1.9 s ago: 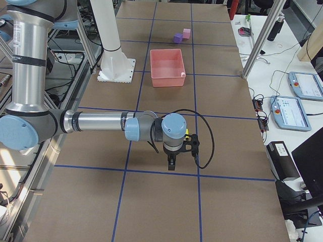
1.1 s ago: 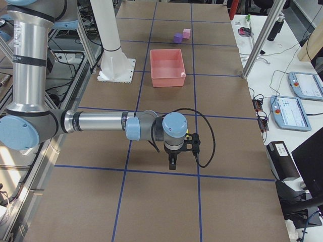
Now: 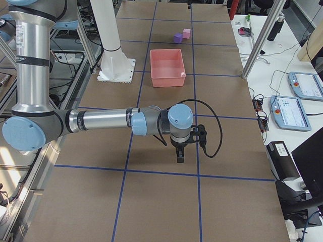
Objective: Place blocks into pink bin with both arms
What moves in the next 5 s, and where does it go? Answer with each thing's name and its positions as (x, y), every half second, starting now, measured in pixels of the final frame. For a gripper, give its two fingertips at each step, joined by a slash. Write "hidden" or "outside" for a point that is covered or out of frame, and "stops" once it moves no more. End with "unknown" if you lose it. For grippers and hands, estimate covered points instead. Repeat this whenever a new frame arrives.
pink block: (186, 34) (186, 34) (186, 34) (186, 33) (186, 33) (186, 32) (188, 28) (191, 24) (193, 19) (192, 23) (187, 30)
robot's left gripper: (190, 3)/(189, 8) (189, 17)/(189, 21) (188, 26)/(188, 30) (188, 28)/(188, 33) (187, 30)/(187, 34) (186, 31)/(186, 33) (188, 25)/(189, 27) (191, 18)/(192, 21) (193, 16)/(195, 18) (191, 22)/(194, 24) (188, 27)/(191, 30)
robot's right gripper: (179, 141)/(180, 158) (179, 140)/(180, 158) (180, 139)/(180, 157) (180, 139)/(181, 156) (180, 139)/(181, 156) (180, 138)/(181, 155) (185, 125)/(185, 142) (185, 104)/(185, 117) (177, 103)/(177, 115) (170, 114)/(169, 125) (168, 117)/(167, 128)

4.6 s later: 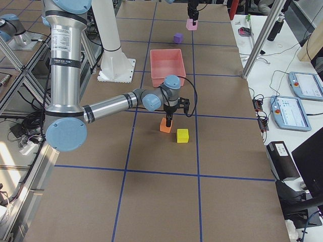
pink block: (192, 25) (186, 31) (180, 38) (175, 45) (171, 55) (168, 65) (165, 72) stops
orange block: (166, 125) (166, 125) (166, 125) (167, 122) (170, 113) (173, 103) (176, 91) (175, 74) (175, 58) (172, 55) (169, 53)
robot's left gripper: (191, 23)/(193, 25) (186, 30)/(189, 33) (181, 35)/(184, 37) (172, 43)/(175, 46) (167, 46)/(172, 51) (167, 45)/(171, 50) (169, 34)/(170, 40) (171, 26)/(171, 31) (177, 23)/(174, 29) (182, 24)/(177, 30) (184, 30)/(181, 35)
robot's right gripper: (170, 115)/(168, 126) (168, 117)/(167, 128) (168, 117)/(167, 128) (168, 117)/(167, 128) (167, 119)/(167, 127) (171, 107)/(170, 114) (179, 84)/(179, 92) (182, 59)/(181, 66) (175, 53)/(175, 60) (171, 51)/(171, 57) (170, 49)/(170, 55)

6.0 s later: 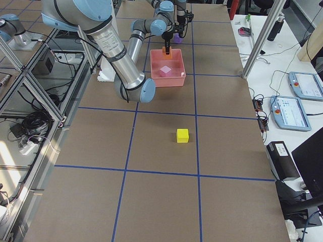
purple block: (178, 38) (178, 38) (178, 38) (178, 38) (178, 38) (178, 38) hidden hidden (179, 26) (174, 30) (169, 35)
orange block: (167, 53) (166, 52) (166, 52) (166, 51) (171, 56) (175, 60) stops
robot's left gripper: (182, 30)/(179, 36) (182, 31)/(179, 36) (181, 31)/(179, 37) (181, 32)/(179, 37) (180, 32)/(178, 38) (179, 35)/(176, 40) (177, 37)/(176, 40) (179, 30)/(177, 33) (184, 19)/(182, 23) (182, 20)/(181, 24) (170, 33)/(170, 37)
robot's right gripper: (167, 49)/(168, 54) (166, 48)/(167, 54) (166, 48)/(166, 54) (166, 48)/(166, 53) (167, 44)/(166, 52) (169, 43)/(169, 52) (177, 45)/(177, 54) (187, 63)/(189, 73) (192, 84)/(197, 93) (194, 106)/(201, 117) (192, 120)/(197, 132)

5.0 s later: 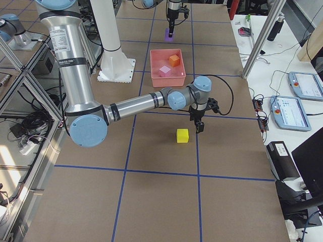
purple block: (169, 35) (166, 40) (165, 42) (165, 44) (165, 45) (164, 46) (164, 49) (164, 51) (164, 54) (165, 57) (165, 61)
yellow block: (183, 136) (183, 136) (183, 136) (183, 136) (183, 136) (183, 136) (182, 136) (182, 136) (185, 126) (188, 115) (191, 103)
robot's left gripper: (170, 33)/(170, 37) (167, 38)/(167, 42) (165, 40)/(165, 45) (166, 42)/(166, 47) (166, 43)/(166, 47) (166, 43)/(166, 48) (165, 45)/(165, 49) (164, 49)/(164, 53) (164, 50)/(164, 55) (165, 48)/(165, 55) (168, 39)/(167, 45)
robot's right gripper: (192, 121)/(197, 132) (190, 125)/(193, 137) (185, 124)/(188, 136) (183, 125)/(186, 136) (183, 125)/(186, 137) (183, 126)/(185, 138) (182, 130)/(184, 142) (181, 130)/(184, 142) (181, 129)/(184, 140) (183, 125)/(184, 133) (190, 101)/(192, 109)

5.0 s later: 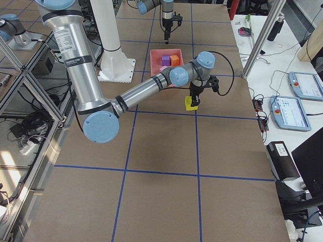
yellow block: (191, 103) (183, 89) (175, 74) (168, 66) (168, 73) (168, 78) hidden hidden hidden (168, 78) (168, 78)
robot's left gripper: (169, 38)/(167, 44) (174, 22)/(171, 28) (177, 17)/(174, 23) (177, 17)/(174, 22) (178, 16)/(174, 22) (181, 11)/(178, 17) outside/(181, 3) outside outside outside outside
robot's right gripper: (190, 99)/(192, 107) (184, 69)/(185, 76) (173, 61)/(172, 66) (168, 60)/(167, 66) (167, 56)/(166, 66) (169, 55)/(168, 65) (179, 68)/(181, 77) (184, 94)/(189, 106) (187, 115)/(191, 129) (178, 141)/(180, 157) (176, 146)/(177, 163)

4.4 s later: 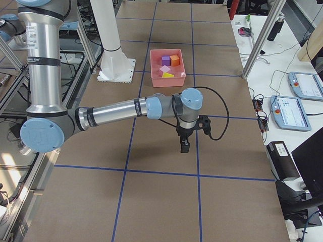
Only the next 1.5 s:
robot's right gripper: (180, 135)/(183, 151) (175, 146)/(177, 163) (176, 146)/(177, 163) (174, 147)/(175, 165)

